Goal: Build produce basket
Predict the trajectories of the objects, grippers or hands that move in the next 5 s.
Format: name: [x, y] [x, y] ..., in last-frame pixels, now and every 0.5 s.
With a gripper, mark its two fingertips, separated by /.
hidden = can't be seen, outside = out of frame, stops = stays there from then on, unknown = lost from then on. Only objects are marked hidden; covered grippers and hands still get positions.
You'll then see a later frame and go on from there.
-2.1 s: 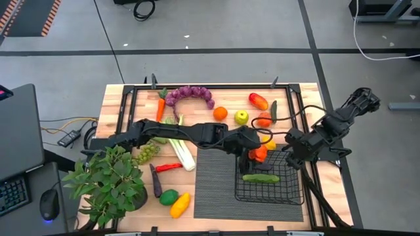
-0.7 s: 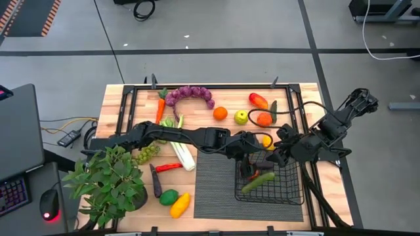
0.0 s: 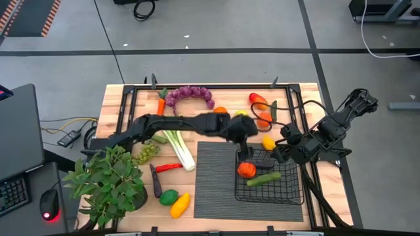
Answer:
robot's left gripper: [251, 131]/[255, 149] [243, 125]/[245, 142] [242, 131]/[242, 148] [239, 134]/[240, 151] [236, 126]/[237, 143] [218, 136]/[224, 150] [219, 143]/[224, 159] [208, 141]/[212, 157] [207, 137]/[211, 152] [208, 134]/[212, 150] [207, 131]/[211, 146]
robot's right gripper: [272, 156]/[283, 150] [269, 157]/[280, 153] [269, 159]/[280, 154] [270, 158]/[281, 152] [271, 154]/[282, 149] [274, 152]/[286, 148] [268, 160]/[278, 151] [251, 157]/[260, 147] [249, 152]/[259, 143] [255, 146]/[267, 139] [263, 142]/[275, 138]

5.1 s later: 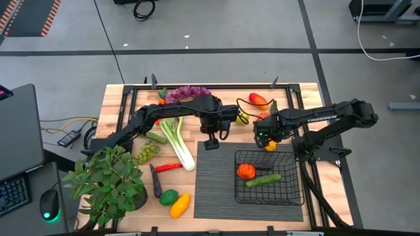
yellow lemon: [270, 144] [269, 144] [269, 144] [265, 141] [262, 138] [272, 161] [273, 188] [276, 187] stops
robot's left gripper: [208, 131]/[211, 146] [210, 129]/[212, 144] [209, 129]/[212, 145] [220, 129]/[228, 142] [223, 111]/[234, 124] [219, 108]/[229, 123] [213, 109]/[219, 128] [210, 90]/[216, 112] [214, 112]/[221, 130] [195, 109]/[203, 123] [187, 122]/[195, 137]
robot's right gripper: [266, 143]/[277, 138] [266, 145]/[278, 142] [265, 147]/[273, 145] [259, 145]/[265, 142] [260, 144]/[265, 141] [271, 170]/[278, 166] [266, 172]/[277, 168] [248, 147]/[260, 146] [244, 118]/[256, 117] [242, 117]/[254, 114] [238, 120]/[249, 116]

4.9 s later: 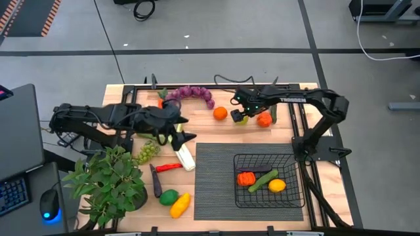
green cucumber: [263, 181] [263, 181] [263, 181] [263, 181] [263, 181] [263, 181] [263, 181] [264, 185] [266, 190] stops
yellow-green pear: [241, 117] [240, 114] [240, 114] [241, 119] [247, 133] [265, 156] [271, 168] [266, 174] [261, 179] stops
robot's left gripper: [189, 121]/[197, 135] [185, 125]/[194, 139] [185, 129]/[193, 142] [184, 122]/[194, 135] [186, 111]/[196, 124] [188, 107]/[197, 122] [188, 120]/[196, 134] [171, 131]/[178, 147] [171, 146]/[176, 163] [162, 151]/[162, 168] [161, 159]/[163, 175]
robot's right gripper: [238, 119]/[249, 115] [236, 118]/[247, 113] [235, 115]/[245, 111] [237, 124]/[245, 121] [245, 132]/[252, 130] [266, 161]/[274, 159] [272, 171]/[282, 166] [263, 172]/[276, 167] [253, 174]/[262, 169] [254, 175]/[264, 171] [249, 168]/[260, 166]

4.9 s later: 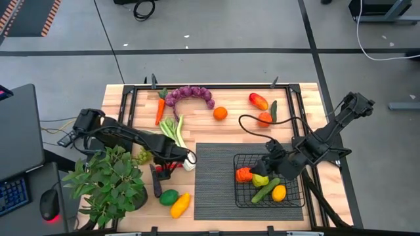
red chili pepper: [169, 167] [169, 168] [170, 170] [188, 163] [205, 152] [210, 146] [212, 143] [214, 140] [220, 140] [244, 155] [268, 176]
robot's left gripper: [161, 158]/[163, 174] [164, 163]/[168, 175] [167, 169]/[168, 171] [182, 164]/[183, 166] [205, 151]/[207, 152] [209, 147]/[211, 148] [211, 145]/[212, 146] [213, 141]/[214, 143] [214, 139]/[215, 142] [213, 137]/[215, 142] [211, 143]/[213, 149]
robot's right gripper: [250, 171]/[261, 168] [245, 160]/[256, 160] [244, 159]/[256, 161] [237, 156]/[245, 156] [232, 144]/[238, 141] [225, 139]/[232, 136] [210, 137]/[217, 135] [211, 133]/[216, 129] [217, 132]/[218, 130] [243, 159]/[243, 157] [269, 176]/[269, 174]

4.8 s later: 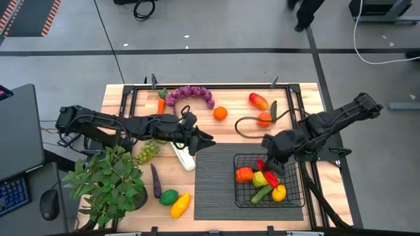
red chili pepper: [268, 174] [269, 180] [270, 186] stops
robot's left gripper: [214, 138]/[216, 143] [209, 146]/[210, 153] [204, 158]/[205, 165] [193, 163]/[195, 172] [190, 179]/[190, 190] [179, 172]/[175, 185] [181, 169]/[178, 181] [189, 173]/[191, 184] [197, 177]/[201, 187] [197, 174]/[202, 184] [199, 172]/[203, 183]
robot's right gripper: [263, 171]/[263, 169] [271, 175]/[272, 172] [273, 179]/[276, 173] [261, 180]/[263, 174] [261, 183]/[263, 179] [257, 177]/[261, 175] [254, 169]/[258, 170] [253, 171]/[257, 169] [256, 177]/[259, 172] stops

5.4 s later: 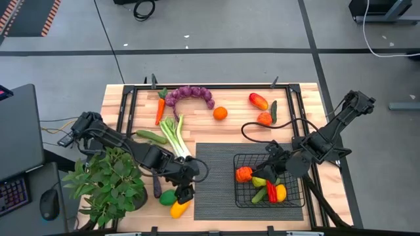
robot's left gripper: [192, 182]/[195, 193] [190, 185]/[192, 196] [188, 190]/[190, 205] [177, 191]/[181, 208] [178, 190]/[184, 205] [181, 191]/[187, 206] [180, 194]/[186, 208] [180, 193]/[187, 207] [177, 193]/[183, 207] [177, 193]/[184, 205] [185, 197]/[192, 204]
robot's right gripper: [251, 175]/[256, 168] [250, 173]/[255, 166] [251, 176]/[255, 169] [253, 179]/[256, 171] [254, 181]/[257, 172] [254, 181]/[257, 172] [257, 185]/[259, 176] [261, 190]/[263, 180] [259, 186]/[261, 177] [259, 185]/[261, 176] [257, 182]/[260, 173]

